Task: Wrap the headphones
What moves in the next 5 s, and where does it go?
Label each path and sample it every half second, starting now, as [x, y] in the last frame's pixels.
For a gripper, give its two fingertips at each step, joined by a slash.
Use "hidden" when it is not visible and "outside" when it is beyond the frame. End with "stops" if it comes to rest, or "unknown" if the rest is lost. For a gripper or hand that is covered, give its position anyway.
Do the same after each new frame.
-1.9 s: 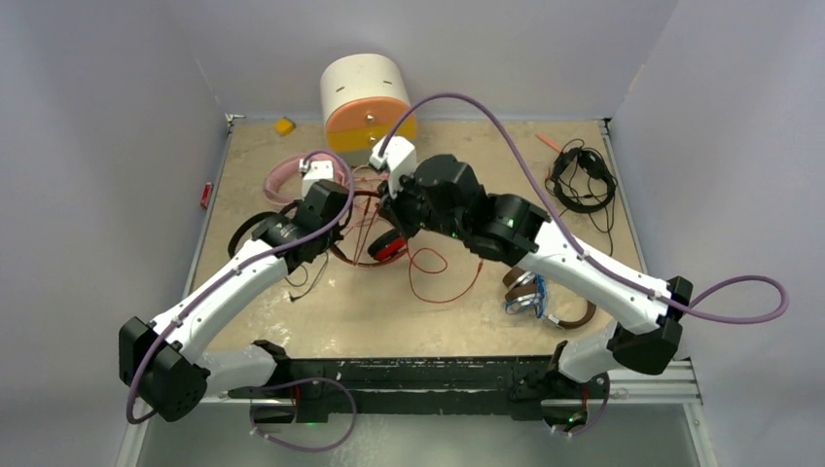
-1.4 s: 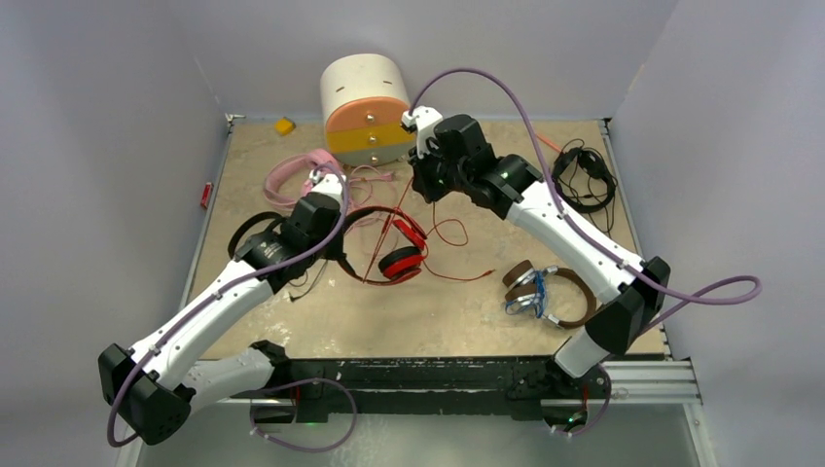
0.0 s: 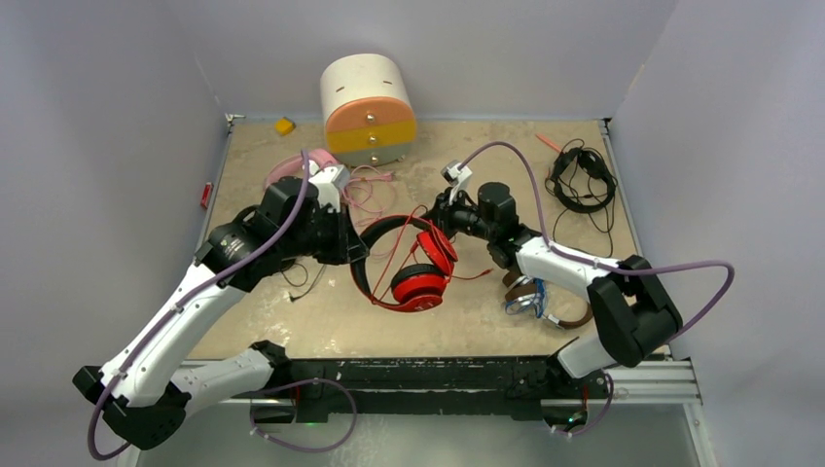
red headphones: [404, 263] [411, 247] [403, 212] [396, 177] [383, 161] [364, 176] [373, 224] [386, 235] [398, 244] [402, 259] [407, 254]
robot's left gripper: [367, 251]/[369, 252] [373, 236]/[375, 236] [372, 206]/[374, 206] [355, 177]/[358, 176] [342, 162]/[345, 160] [316, 183]/[319, 182] [330, 211]/[332, 211] [341, 219]/[344, 220] [357, 229]/[359, 230] [364, 244]/[366, 245] [370, 238]/[373, 239]
robot's right gripper: [414, 221]/[416, 220] [406, 232]/[408, 231] [395, 255]/[396, 253] [397, 276]/[397, 276] [374, 309]/[374, 309] [361, 289]/[361, 289] [384, 228]/[384, 228] [434, 189]/[434, 189] [431, 193]/[431, 193] [419, 206]/[419, 206] [422, 210]/[422, 210]

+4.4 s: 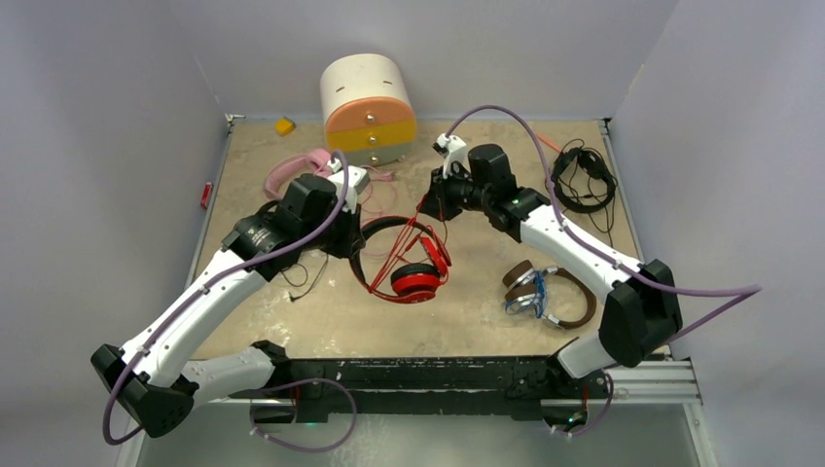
red headphones: [401, 259] [406, 255] [415, 247] [419, 233] [419, 212] [414, 184] [398, 164] [384, 168] [379, 199] [393, 243] [414, 270]
robot's left gripper: [363, 244]/[366, 245] [370, 238]/[373, 239] [378, 233]/[380, 234] [383, 224]/[386, 224] [378, 205]/[381, 205] [369, 184]/[372, 184] [351, 167]/[354, 166] [335, 170]/[337, 169] [333, 204]/[336, 203] [352, 241]/[355, 241] [376, 262]/[379, 262]
robot's right gripper: [419, 206]/[419, 206] [421, 210]/[422, 209] [416, 218]/[418, 217] [414, 223]/[417, 221] [411, 234]/[413, 232] [399, 259]/[400, 258] [388, 280]/[388, 280] [362, 301]/[362, 301] [363, 279]/[363, 279] [407, 251]/[407, 251] [419, 259]/[419, 259]

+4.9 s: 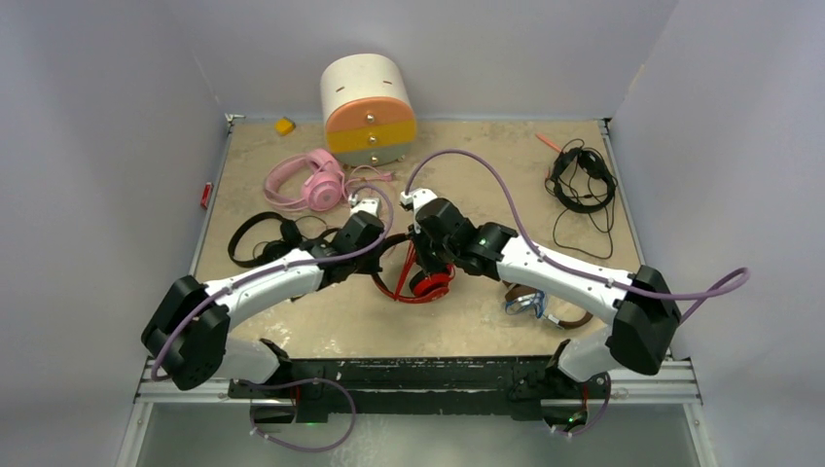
red headphones: [412, 268] [423, 280] [429, 277] stops
robot's left gripper: [374, 261]/[377, 261] [385, 268]/[388, 268] [378, 266]/[396, 271] [383, 266]/[397, 271] [404, 271]/[413, 278] [412, 269]/[418, 272] [416, 270]/[417, 271] [420, 268]/[421, 268] stops
robot's right gripper: [418, 259]/[418, 259] [423, 265]/[423, 265] [427, 264]/[427, 264] [427, 263]/[427, 263] [426, 264]/[426, 264] [425, 264]/[425, 264] [426, 263]/[428, 261] [430, 256]/[438, 252] [439, 242]/[459, 234] [432, 243]/[444, 239] [425, 242]/[435, 241]

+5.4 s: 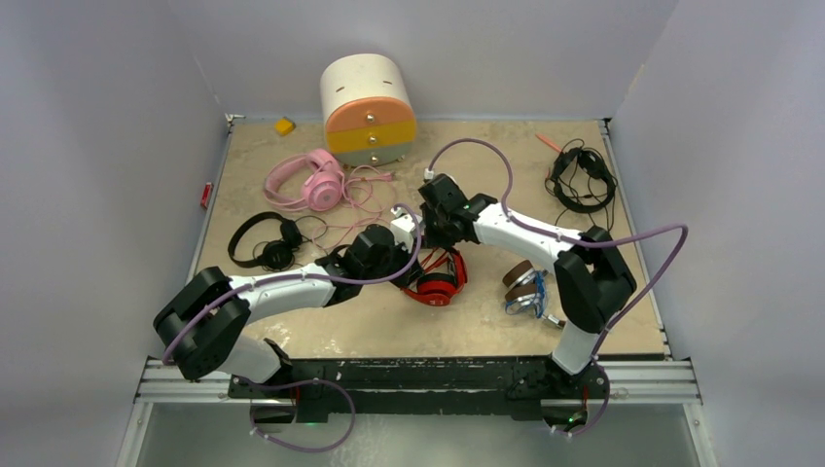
robot's right gripper: [427, 244]/[433, 243] [430, 242]/[433, 242] [440, 240]/[440, 240] [443, 242]/[443, 242] [441, 256]/[441, 256] [446, 256]/[446, 256] [447, 259]/[447, 259] [438, 262]/[438, 262] [438, 255]/[444, 254] [440, 246]/[450, 243] [441, 244]/[451, 241]

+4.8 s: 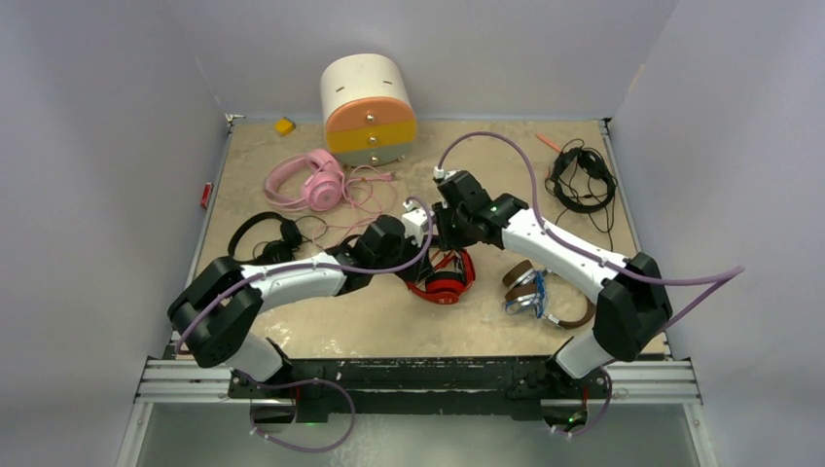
red headphones: [440, 272] [440, 272] [437, 272] [440, 272] [463, 268] [509, 260] [529, 258] stops
brown and silver headphones: [549, 295] [549, 295] [549, 295] [549, 295] [559, 300] [581, 311] [596, 317] stops
robot's left gripper: [429, 267]/[434, 271] [423, 257]/[437, 266] [359, 243]/[380, 245] [317, 259]/[347, 246] [319, 262]/[348, 249] [321, 260]/[350, 247] [314, 262]/[343, 249] [311, 257]/[348, 244] [325, 269]/[362, 259] [331, 273]/[367, 264] [338, 274]/[372, 267]
robot's right gripper: [441, 245]/[451, 242] [442, 246]/[453, 243] [410, 279]/[413, 277] [377, 278]/[377, 278] [431, 266]/[431, 266] [485, 253]/[485, 253] [494, 240]/[502, 242] [475, 221]/[511, 224] [478, 211]/[514, 214] [532, 171]/[564, 183] [542, 175]/[567, 188]

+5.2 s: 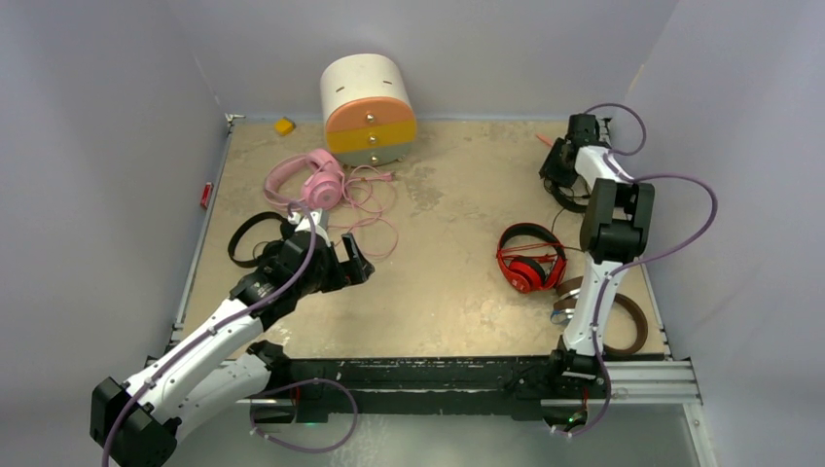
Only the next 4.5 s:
black headset with coiled cable: [579, 181] [508, 191] [466, 237] [431, 275] stops
robot's left gripper: [337, 275]/[372, 268] [337, 280]/[371, 272] [343, 281]/[375, 272] [344, 282]/[370, 274] [379, 308]/[398, 305] [385, 301]/[406, 296] [381, 284]/[395, 279] [381, 263]/[391, 260] [393, 242]/[404, 240] [372, 257]/[393, 255]
robot's right gripper: [542, 178]/[554, 183] [445, 183]/[450, 183] [423, 239]/[428, 237] [399, 276]/[419, 269] [440, 287]/[458, 282] [464, 301]/[492, 300] [465, 282]/[476, 283] [459, 274]/[460, 275] [450, 272]/[468, 273] [447, 278]/[461, 278]

